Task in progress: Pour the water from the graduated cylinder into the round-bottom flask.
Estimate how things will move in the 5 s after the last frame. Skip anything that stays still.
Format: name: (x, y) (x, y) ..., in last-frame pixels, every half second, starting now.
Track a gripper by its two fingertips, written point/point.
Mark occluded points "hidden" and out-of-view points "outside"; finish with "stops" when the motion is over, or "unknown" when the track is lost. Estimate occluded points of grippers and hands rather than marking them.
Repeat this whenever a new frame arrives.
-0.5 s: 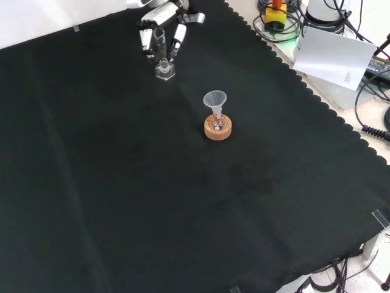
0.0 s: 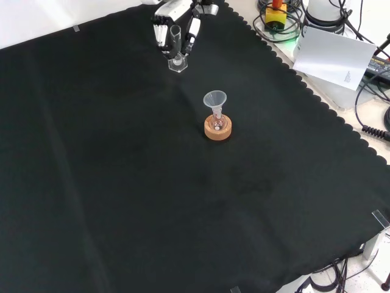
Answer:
clear graduated cylinder: (177, 48) (184, 51) (191, 55) (198, 59) (207, 60) (208, 62) (210, 66) (208, 68) (207, 68) (209, 69) (210, 70)
black and white robot gripper: (169, 55)/(184, 53) (177, 59)/(191, 57) (185, 63)/(198, 61) (193, 68)/(205, 65) (201, 71)/(214, 65) (204, 73)/(216, 67) (204, 76)/(217, 69) stops

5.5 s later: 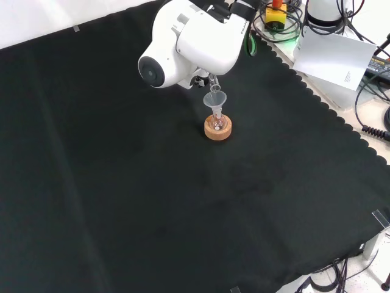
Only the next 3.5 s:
clear graduated cylinder: (211, 70) (210, 70) (209, 69) (210, 70) (210, 71) (210, 71) (206, 67) (203, 65)
black and white robot gripper: (205, 78)/(218, 72) (204, 76)/(217, 71) (203, 75)/(216, 70) (203, 75)/(216, 70) (204, 76)/(217, 71) (204, 77)/(217, 72) (200, 75)/(213, 69) (197, 74)/(211, 68)

